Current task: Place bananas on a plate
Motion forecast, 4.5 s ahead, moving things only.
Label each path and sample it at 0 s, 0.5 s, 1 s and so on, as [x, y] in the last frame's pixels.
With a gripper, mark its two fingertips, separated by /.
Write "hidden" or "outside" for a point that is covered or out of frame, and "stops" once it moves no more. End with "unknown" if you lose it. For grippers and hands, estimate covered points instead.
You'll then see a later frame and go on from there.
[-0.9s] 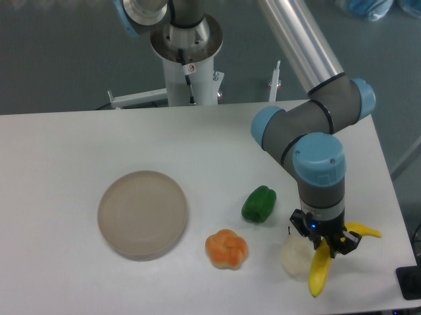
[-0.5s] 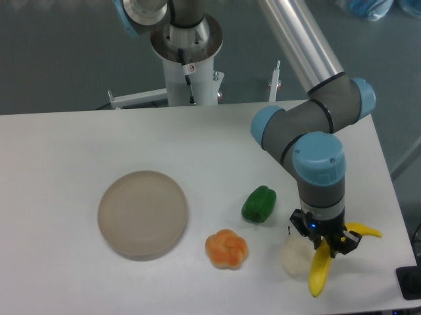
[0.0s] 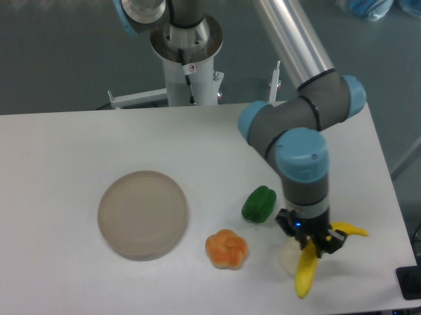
yellow banana: [320, 253] [261, 256] [194, 219] [154, 200] [149, 203] [144, 206] [140, 208] stops
gripper: [323, 254]/[311, 248] [262, 262]/[250, 259] [185, 213]/[173, 211] [144, 205]/[133, 202] [140, 209]/[130, 206] [142, 210]/[132, 208] [140, 210]/[129, 208] [142, 210]/[124, 206] [165, 208]/[131, 203] [212, 210]/[177, 202]

